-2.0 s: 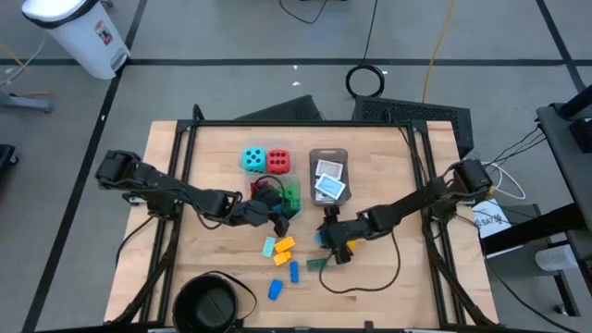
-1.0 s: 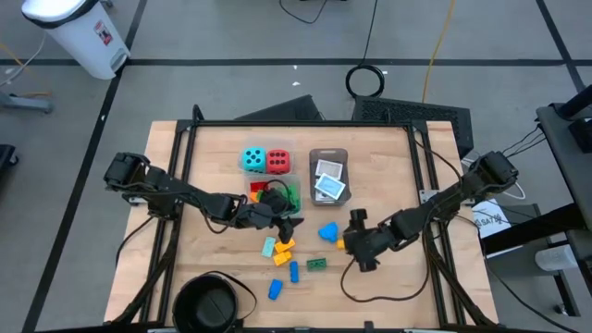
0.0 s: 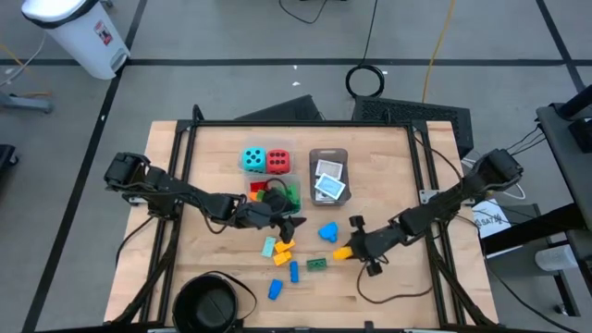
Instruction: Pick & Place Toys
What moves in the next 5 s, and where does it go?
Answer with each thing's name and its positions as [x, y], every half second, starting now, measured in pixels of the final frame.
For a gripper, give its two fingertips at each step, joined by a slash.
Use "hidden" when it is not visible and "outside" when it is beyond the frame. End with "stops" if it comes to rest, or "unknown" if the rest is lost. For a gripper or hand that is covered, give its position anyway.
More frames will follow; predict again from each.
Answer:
yellow rounded block: [343, 253] [329, 229] [324, 218] [320, 222] [281, 214] [265, 205] stops
robot's left gripper: [299, 207]/[306, 218] [315, 211]/[320, 222] [328, 214]/[333, 226] [328, 220]/[330, 226] [287, 213]/[290, 219] [269, 205]/[274, 210] [266, 200]/[278, 212] [275, 195]/[284, 207] stops
robot's right gripper: [345, 256]/[343, 250] [330, 230]/[330, 224] [325, 219]/[326, 213] [324, 231]/[324, 221] [328, 231]/[328, 222] [327, 231]/[327, 223] [328, 243]/[327, 229] [327, 246]/[325, 228] [329, 243]/[327, 227] [332, 240]/[331, 233] [335, 251]/[330, 228]

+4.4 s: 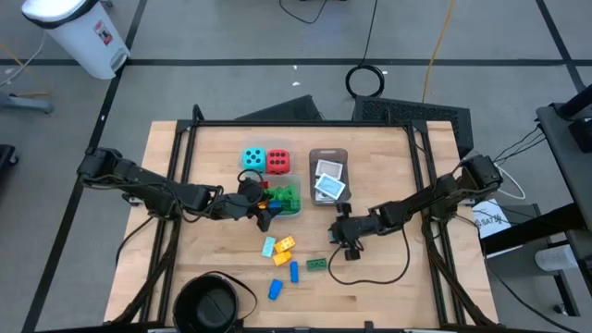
large blue block: hidden hidden [339, 236] [338, 237] [331, 233] [325, 224] [322, 219] [295, 209] [279, 204] [274, 208] [272, 210]
robot's left gripper: [274, 196]/[284, 208] [274, 197]/[284, 209] [274, 197]/[284, 209] [274, 197]/[284, 209] [285, 204]/[294, 214] [318, 214]/[323, 229] [330, 217]/[332, 224] [304, 207]/[307, 213] [281, 202]/[285, 207] [281, 194]/[289, 207] [285, 195]/[289, 205]
robot's right gripper: [333, 239]/[331, 231] [332, 249]/[328, 229] [343, 251]/[337, 228] [341, 246]/[337, 230] [332, 242]/[329, 227] [321, 225]/[321, 211] [320, 227]/[321, 213] [327, 226]/[332, 204] [326, 228]/[330, 206] [325, 260]/[322, 237] [319, 279]/[313, 258]

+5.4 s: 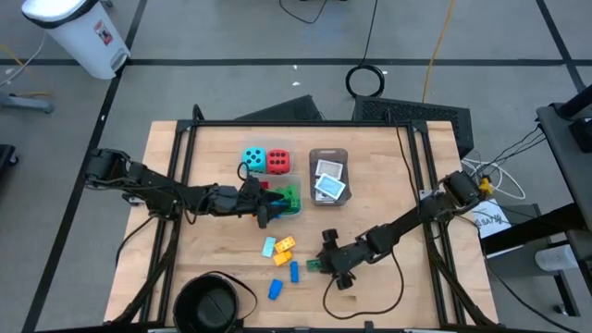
dark green brick: [316, 265] [323, 255] [323, 242] [323, 228] [322, 222] [317, 220] [300, 210] [282, 196] [287, 193] stops
robot's left gripper: [285, 196]/[289, 207] [284, 199]/[289, 210] [284, 203]/[288, 214] [305, 213]/[308, 228] [319, 216]/[322, 227] [321, 221]/[323, 225] [292, 199]/[295, 203] [281, 192]/[289, 199] [286, 197]/[292, 213] [269, 238]/[273, 256] [268, 247]/[272, 261]
robot's right gripper: [320, 270]/[316, 257] [326, 258]/[324, 252] [328, 232]/[328, 226] [324, 226]/[325, 220] [323, 225]/[324, 219] [320, 229]/[322, 219] [323, 231]/[325, 219] [320, 237]/[321, 225] stops

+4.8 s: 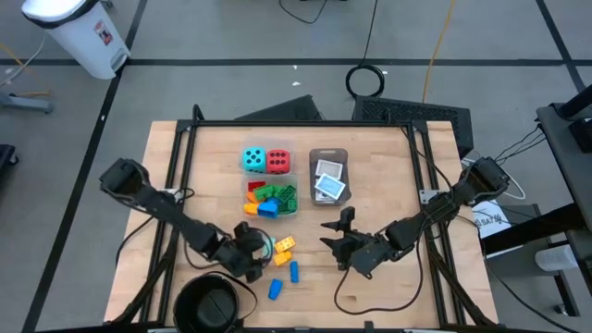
yellow stepped block: [282, 258] [294, 254] [297, 254] [301, 254] [301, 255] [321, 246] [337, 229] [328, 228] [311, 220] [282, 207] [259, 196]
long yellow brick: [285, 244] [297, 243] stops
mint brick: [268, 246] [287, 230] [288, 229] [290, 228] [290, 228] [290, 228] [290, 228] hidden hidden hidden [290, 228]
robot's left gripper: [266, 245]/[271, 260] [287, 249]/[289, 261] [289, 256]/[289, 267] [291, 252]/[292, 263] [292, 250]/[293, 261] [298, 248]/[299, 259] [304, 231]/[308, 241] [318, 219]/[323, 235] [320, 220]/[323, 230] [302, 208]/[304, 213] [259, 194]/[264, 198]
robot's right gripper: [321, 237]/[321, 225] [320, 237]/[321, 225] [312, 258]/[309, 245] [301, 266]/[297, 250] [300, 260]/[298, 251] [322, 249]/[320, 242] [338, 230]/[338, 224] [326, 228]/[326, 222] [317, 228]/[317, 222] [329, 234]/[329, 224] [335, 225]/[336, 215]

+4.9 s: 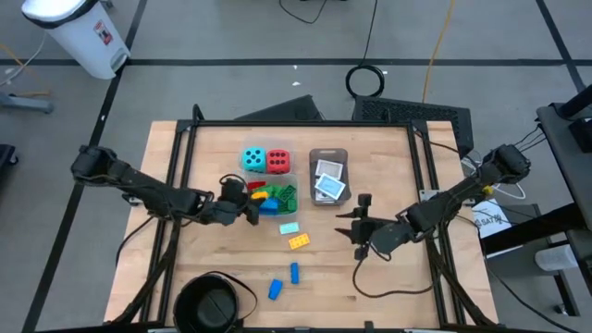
long yellow brick: [299, 241] [299, 241] [299, 241] [299, 241] [299, 241] [306, 232] [302, 218] [299, 212] [292, 206] [278, 193] [278, 201]
robot's left gripper: [261, 195]/[265, 198] [255, 194]/[267, 203] [258, 186]/[267, 198] [260, 186]/[268, 201] [261, 188]/[270, 203] [268, 187]/[277, 200] [291, 202]/[295, 218] [302, 206]/[305, 219] [296, 205]/[298, 209] [280, 193]/[283, 196] [278, 182]/[286, 193]
robot's right gripper: [336, 227]/[337, 217] [328, 228]/[329, 215] [308, 241]/[306, 224] [304, 245]/[301, 231] [303, 245]/[301, 238] [311, 236]/[309, 229] [305, 217]/[305, 210] [302, 214]/[303, 207] [307, 213]/[308, 204] [314, 208]/[315, 197] [301, 228]/[300, 216]

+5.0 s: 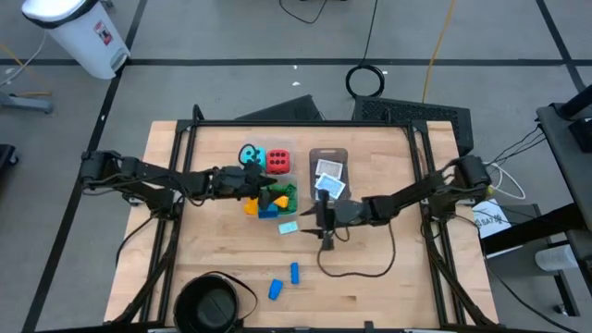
mint brick: [289, 228] [294, 226] [299, 225] [304, 226] [313, 228] [321, 230] [325, 232] [318, 229] [327, 240] stops
robot's right gripper: [301, 228]/[300, 216] [294, 226]/[294, 225] [302, 227]/[302, 227] [301, 229]/[301, 228] [305, 231]/[305, 229] [323, 230]/[322, 229] [322, 241]/[325, 224] [320, 240]/[323, 225] [325, 251]/[321, 238] [330, 249]/[328, 233] [329, 248]/[326, 228]

